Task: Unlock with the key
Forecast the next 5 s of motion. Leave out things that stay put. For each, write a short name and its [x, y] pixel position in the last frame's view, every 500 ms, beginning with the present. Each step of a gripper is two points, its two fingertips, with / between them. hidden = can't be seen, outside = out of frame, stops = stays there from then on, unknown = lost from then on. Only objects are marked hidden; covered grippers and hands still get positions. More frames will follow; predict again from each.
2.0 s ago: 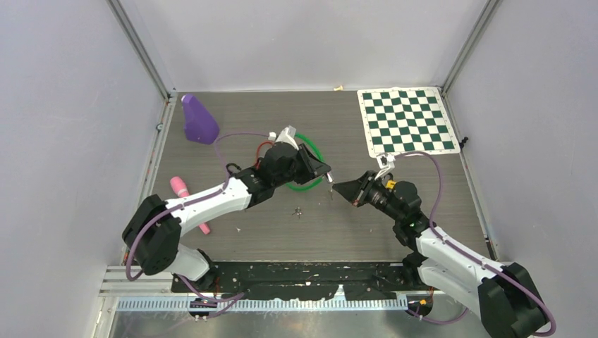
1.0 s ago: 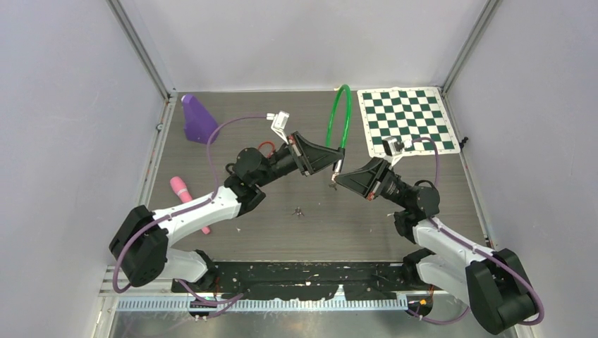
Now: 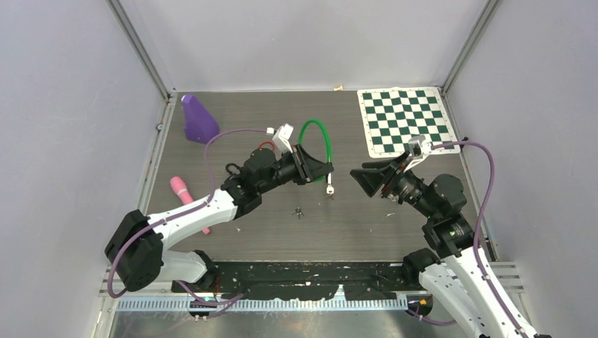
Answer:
green cable lock: [315, 152] [312, 153] [309, 153] [306, 153] [305, 161] [307, 185] [312, 187] [320, 181] [340, 165] [359, 160] [355, 165]
silver cable lock keys: [330, 191] [329, 191] [326, 191] [325, 191] [325, 189] hidden hidden hidden hidden [368, 183] [367, 200]
robot's left gripper: [328, 167]/[331, 166] [326, 168]/[329, 168] [323, 168]/[326, 167] [323, 168]/[327, 167] [312, 165]/[325, 164] [294, 163]/[310, 182] [317, 187]/[330, 198] [336, 192]/[337, 193] [326, 187]/[328, 189] [295, 156]/[315, 173] [251, 140]/[281, 143]
robot's right gripper: [352, 170]/[362, 163] [331, 177]/[342, 173] [324, 180]/[337, 174] [320, 176]/[327, 174] [319, 175]/[324, 174] [325, 173]/[329, 172] [325, 171]/[330, 170] [338, 164]/[343, 164] [367, 150]/[372, 151] [373, 167]/[373, 168] [363, 176]/[368, 177]

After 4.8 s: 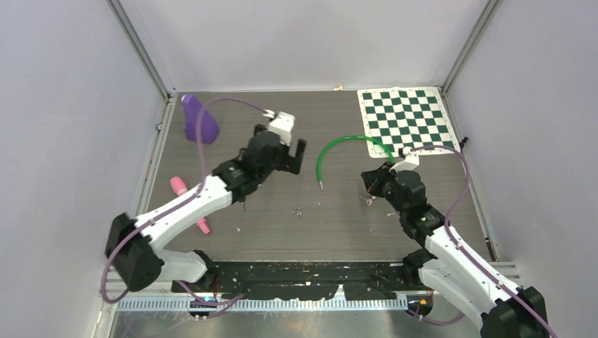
green cable lock: [355, 165] [354, 166] [346, 166] [326, 165] [319, 164] stops
silver cable lock keys: [367, 200] [365, 200] [357, 199] [336, 197] [329, 196] stops
red cable padlock: hidden [263, 158] [263, 158] [263, 158] [263, 158] [263, 158] [263, 158] [264, 158] [265, 158] [266, 161] [272, 184]
robot's left gripper: [273, 145]/[300, 155] [218, 150]/[247, 148] [184, 174]/[217, 171] [184, 176]/[217, 173] [185, 176]/[218, 174] [185, 176]/[218, 173] [196, 173]/[229, 172] [227, 161]/[256, 159] [248, 157]/[271, 155] [260, 171]/[268, 170] [267, 195]/[275, 192]
robot's right gripper: [364, 174]/[364, 174] [368, 171]/[391, 177] [372, 165]/[395, 173] [345, 165]/[367, 170] [341, 147]/[364, 150] [366, 143]/[391, 146] [351, 150]/[372, 153] [362, 159]/[385, 161] [369, 166]/[393, 169] [369, 166]/[393, 168] [349, 179]/[370, 172]

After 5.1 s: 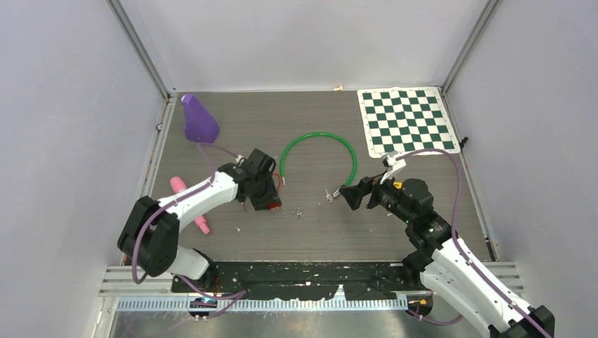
red cable padlock: [274, 191] [268, 208] stops
small silver keys on a ring: [298, 213] [298, 213] [298, 213] [298, 212] [300, 210] [302, 208] [307, 207] [308, 206] hidden [319, 220] [321, 222]
robot's left gripper: [270, 206]/[278, 202] [272, 223]/[279, 216] [262, 224]/[278, 207] [222, 197]/[243, 187] [219, 198]/[245, 193] [235, 202]/[260, 201] [238, 203]/[263, 201] stops
robot's right gripper: [340, 190]/[359, 182] [312, 207]/[331, 197] [301, 205]/[317, 194] [295, 213]/[308, 203] [301, 211]/[306, 206] [316, 208]/[316, 207] [300, 208]/[310, 200] [304, 201]/[304, 201] [309, 190]/[309, 190] [326, 227]/[331, 223] [322, 222]/[332, 215]

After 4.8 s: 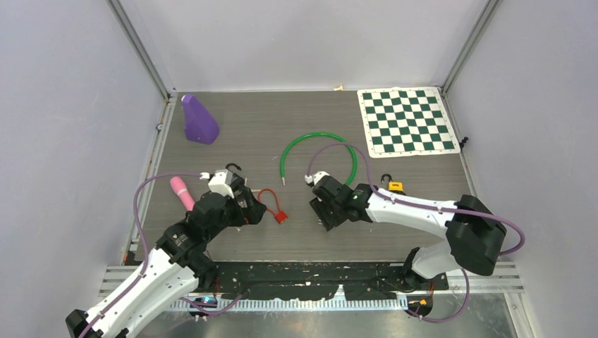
robot's left gripper: [241, 207]/[265, 206] [241, 207]/[265, 206] [244, 207]/[268, 206] [260, 208]/[280, 206] [264, 206]/[285, 203] [256, 206]/[278, 203] [257, 207]/[279, 204] [267, 205]/[287, 203] [271, 201]/[292, 200] [300, 204]/[313, 206] [304, 216]/[312, 218]
robot's right gripper: [325, 224]/[334, 217] [323, 226]/[331, 220] [325, 223]/[326, 222] [326, 214]/[326, 214] [322, 222]/[331, 216] [317, 222]/[323, 218] [319, 216]/[319, 216] [316, 208]/[317, 208] [321, 207]/[339, 199] [344, 198]/[367, 194] [349, 199]/[372, 197]

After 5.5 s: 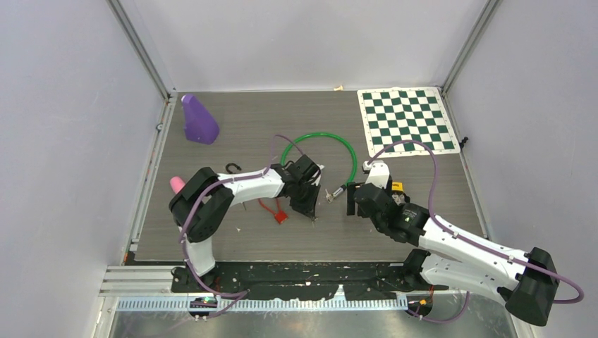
small silver keys on a ring: [313, 218] [309, 208] [308, 194] [307, 188] [306, 191] [306, 192] [308, 193] [310, 192] stops
robot's left gripper: [311, 215]/[314, 216] [307, 205]/[307, 205] [304, 186]/[305, 187] [305, 188]/[305, 188] [305, 192]/[306, 192] [305, 192]/[306, 192] [301, 192]/[306, 192] [291, 184]/[302, 187] [300, 196]/[309, 197] [308, 193]/[312, 192] [309, 193]/[311, 192]
robot's right gripper: [350, 200]/[373, 197] [342, 201]/[363, 198] [326, 201]/[341, 188] [311, 205]/[326, 182] [301, 197]/[311, 182] [301, 195]/[306, 186] [304, 189]/[305, 189] [306, 191]/[306, 191] [310, 187]/[310, 187] stops

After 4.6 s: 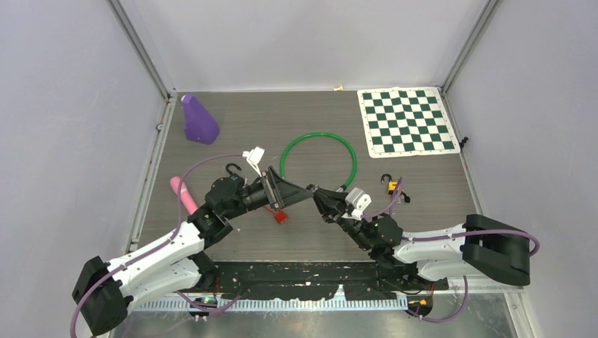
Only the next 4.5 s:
small silver keys on a ring: [312, 189] [312, 189] [309, 186] [293, 178] [296, 190] [298, 201] [301, 211] [302, 212] [309, 207] [317, 201]
robot's left gripper: [308, 193]/[312, 192] [309, 193]/[310, 192] [308, 192]/[308, 192] [282, 181]/[283, 182] [281, 204]/[281, 204] [292, 210]/[292, 211] [297, 209]/[297, 210] [298, 210]/[298, 211] [263, 174]/[286, 193] [252, 204]/[277, 197]
robot's right gripper: [308, 185]/[309, 185] [309, 185]/[309, 184] [308, 185]/[310, 184] [316, 191]/[335, 171] [310, 204]/[314, 181] [306, 212]/[305, 202] [303, 210]/[302, 204] [303, 209]/[303, 209] [309, 209]/[309, 208] [323, 200]/[323, 200]

